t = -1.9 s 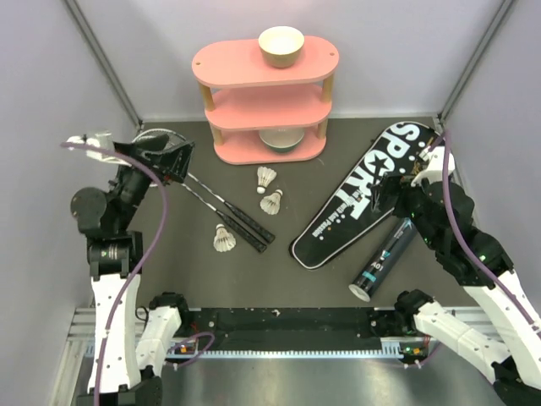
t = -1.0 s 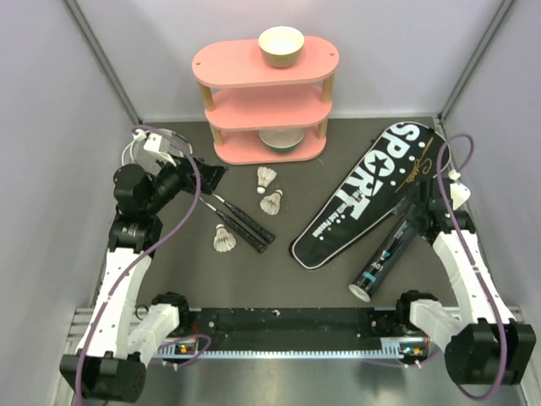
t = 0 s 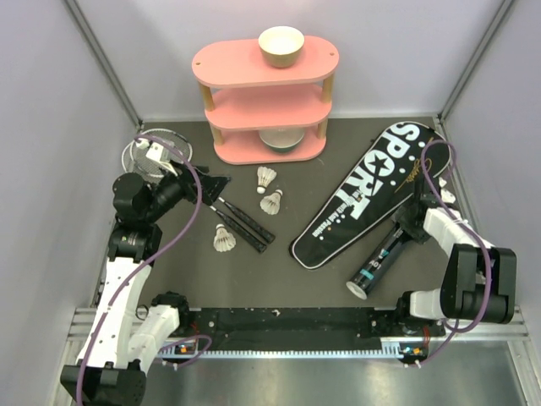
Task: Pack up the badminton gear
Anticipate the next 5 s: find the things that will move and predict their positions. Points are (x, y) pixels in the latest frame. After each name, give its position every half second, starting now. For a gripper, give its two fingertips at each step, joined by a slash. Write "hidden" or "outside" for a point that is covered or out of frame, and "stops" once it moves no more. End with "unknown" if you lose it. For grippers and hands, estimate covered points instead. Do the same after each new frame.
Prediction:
black shuttlecock tube: (387, 251) (384, 246) (366, 241) (348, 236) (333, 232) (333, 233) (333, 232) (331, 231) (332, 229) (333, 225) (336, 223)
clear round tube lid: (357, 290) (376, 292) (342, 260) (307, 227) (278, 200) (278, 201) (279, 200) (279, 201) (281, 202) (283, 203) (284, 207)
robot's left gripper: (209, 168)/(230, 175) (214, 170)/(233, 175) (253, 180)/(265, 188) (280, 187)/(283, 191) (282, 199)/(285, 204) (276, 197)/(281, 211) (285, 205)/(287, 210) (287, 206)/(287, 206) (288, 208)/(288, 208) (290, 215)/(290, 215) (291, 220)/(291, 220)
robot's right gripper: (398, 224)/(414, 238) (380, 197)/(403, 201) (323, 210)/(338, 192) (310, 232)/(321, 211) (311, 232)/(322, 211) (311, 233)/(321, 211) (311, 232)/(322, 211) (314, 232)/(325, 211) (315, 232)/(327, 211) (302, 224)/(317, 200) (301, 223)/(316, 201)

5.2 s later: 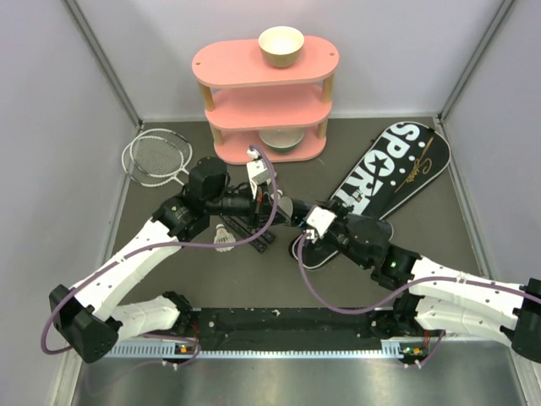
black shuttlecock tube: (337, 222) (343, 227) (348, 233) (352, 230) (355, 230) (358, 233) (357, 234) (356, 234) (355, 234) (354, 234) (347, 237)
clear round tube lid: (284, 209) (283, 211) (263, 201) (221, 217) hidden (188, 252) hidden hidden hidden hidden hidden
white feather shuttlecock: (224, 239) (224, 239) (224, 239) (224, 239) (224, 239) (224, 239) (224, 239) (224, 239) (224, 239) (224, 233) (240, 225)
robot's left gripper: (291, 221)/(291, 221) (283, 224)/(283, 224) (281, 211)/(281, 211) (231, 215)/(231, 215) (192, 243)/(192, 243) (185, 246)/(202, 233) (213, 245)/(231, 238) (223, 248)/(230, 230) (224, 242)/(225, 230) (221, 232)/(221, 232) (241, 216)/(241, 216)
robot's right gripper: (301, 223)/(316, 200) (305, 221)/(322, 200) (322, 224)/(340, 207) (320, 217)/(338, 199) (319, 222)/(335, 201) (322, 223)/(338, 202) (321, 223)/(337, 202) (320, 225)/(335, 204) (320, 225)/(335, 204) (320, 225)/(335, 204) (314, 231)/(327, 210)

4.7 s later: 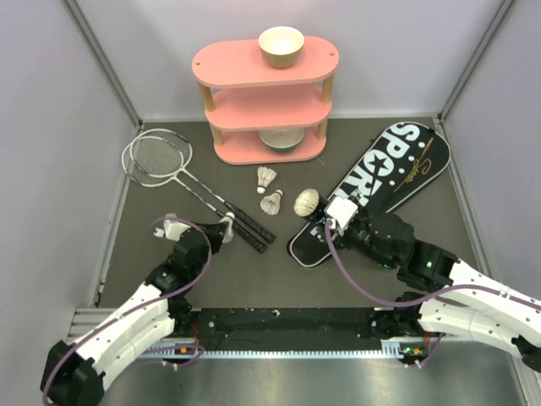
black shuttlecock tube: (353, 234) (342, 241) (338, 246) (337, 248) (336, 248) (336, 248) (338, 246) (345, 243) (359, 239) (368, 236) (366, 236)
white feather shuttlecock: (226, 228) (254, 223) (264, 236) (272, 237) (278, 237) hidden hidden (298, 221) (322, 205) (339, 194) (337, 195)
robot's left gripper: (226, 223)/(226, 223) (258, 216)/(258, 216) (264, 243)/(264, 243) (277, 243)/(277, 243) (281, 245)/(283, 252) (298, 246)/(301, 254) (289, 242)/(292, 258) (253, 214)/(270, 218) (265, 220)/(282, 207) (271, 212)/(278, 202) (273, 198)/(276, 195)
robot's right gripper: (319, 226)/(333, 205) (309, 240)/(320, 218) (307, 253)/(314, 229) (305, 256)/(311, 232) (304, 255)/(310, 231) (306, 256)/(312, 232) (305, 254)/(312, 231) (319, 231)/(334, 211) (338, 218)/(359, 203) stops

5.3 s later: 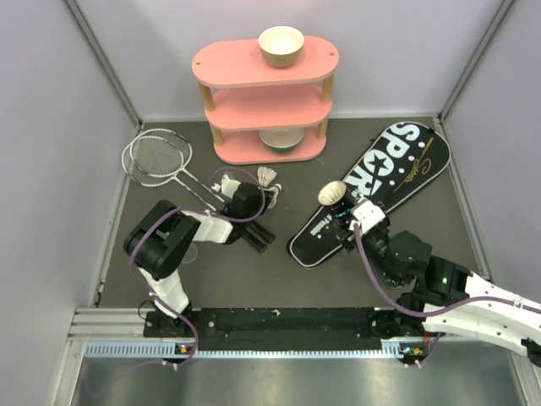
black shuttlecock tube: (364, 237) (353, 239) (346, 243) (341, 249) stops
white feather shuttlecock: (334, 195) (317, 202) (299, 220) (291, 232) hidden hidden hidden hidden hidden hidden hidden
white feather shuttlecock: (271, 196) (274, 192) (262, 209) (269, 233) (275, 232) (281, 231) (288, 231) (295, 232) (291, 231) stops
robot's left gripper: (272, 193)/(272, 193) (273, 193)/(273, 193) (256, 216)/(256, 216) (267, 239)/(267, 239) (286, 243)/(286, 243) (287, 240)/(291, 247) (305, 239)/(309, 245) (315, 242)/(320, 247) (317, 245)/(326, 251) (291, 236)/(298, 249) (306, 242)/(314, 250)
robot's right gripper: (336, 221)/(356, 205) (327, 228)/(345, 210) (317, 243)/(329, 222) (309, 253)/(319, 230) (308, 254)/(317, 231) (307, 252)/(317, 229) (310, 254)/(319, 231) (317, 255)/(326, 233) (318, 255)/(328, 234) (307, 254)/(316, 231) (309, 255)/(318, 232)

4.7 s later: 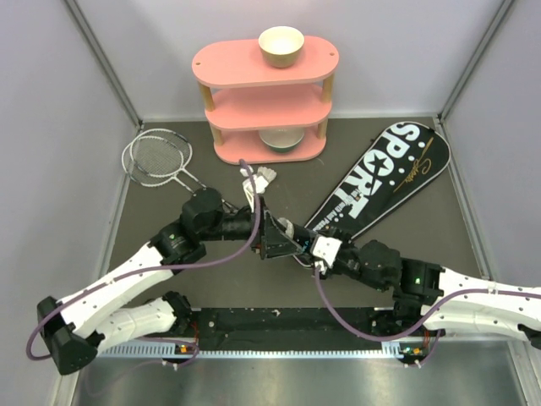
black shuttlecock tube: (339, 252) (339, 252) (339, 252) (339, 252) (339, 252) (342, 251) (347, 249) (353, 252) (354, 254) stops
white feather shuttlecock: (287, 231) (287, 232) (287, 233) (287, 235) (287, 233) (293, 225) (304, 214) (316, 211) (316, 212) (313, 214) (310, 217)
white feather shuttlecock: (265, 178) (265, 178) hidden hidden (265, 178) (265, 178) (265, 179) (265, 179) (261, 186) (255, 196) (249, 205)
robot's left gripper: (295, 238)/(303, 249) (297, 239)/(307, 251) (281, 234)/(290, 243) (286, 224)/(286, 224) (302, 237)/(304, 237) (258, 218)/(273, 233) (246, 189)/(269, 188) (259, 174)/(281, 168) (261, 167)/(277, 168) (263, 182)/(269, 182) (251, 197)/(266, 196)
robot's right gripper: (307, 254)/(316, 231) (308, 254)/(317, 231) (306, 253)/(316, 230) (305, 254)/(315, 231) (307, 250)/(318, 228) (306, 247)/(317, 225) (317, 238)/(333, 219) (326, 237)/(344, 219) (323, 241)/(340, 222) (320, 242)/(337, 223) (319, 244)/(335, 224)

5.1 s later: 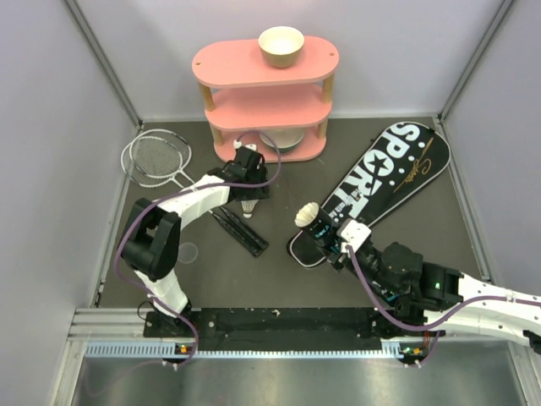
white feather shuttlecock: (310, 217) (307, 219) (305, 220) (306, 220) (304, 221) (300, 221) (299, 218) (298, 216) (301, 216) (305, 220) hidden
white feather shuttlecock: (249, 205) (254, 204) (255, 202) (255, 203) (262, 193) (276, 184) (285, 194) (283, 196) (295, 209) (301, 216) (305, 222)
robot's left gripper: (252, 197)/(267, 195) (259, 189)/(270, 192) (252, 192)/(269, 191) (250, 193)/(262, 189) (254, 193)/(254, 193) (255, 162)/(255, 162) (279, 189)/(279, 189) (277, 188)/(277, 188) (292, 204)/(292, 204) (288, 208)/(297, 211) (288, 211)/(300, 217)
robot's right gripper: (319, 244)/(334, 224) (317, 246)/(332, 226) (316, 246)/(331, 226) (316, 246)/(331, 226) (316, 246)/(331, 226) (314, 248)/(328, 227) (311, 242)/(325, 221) (309, 240)/(324, 220) (308, 238)/(324, 216) (311, 243)/(326, 222) (310, 245)/(324, 223)

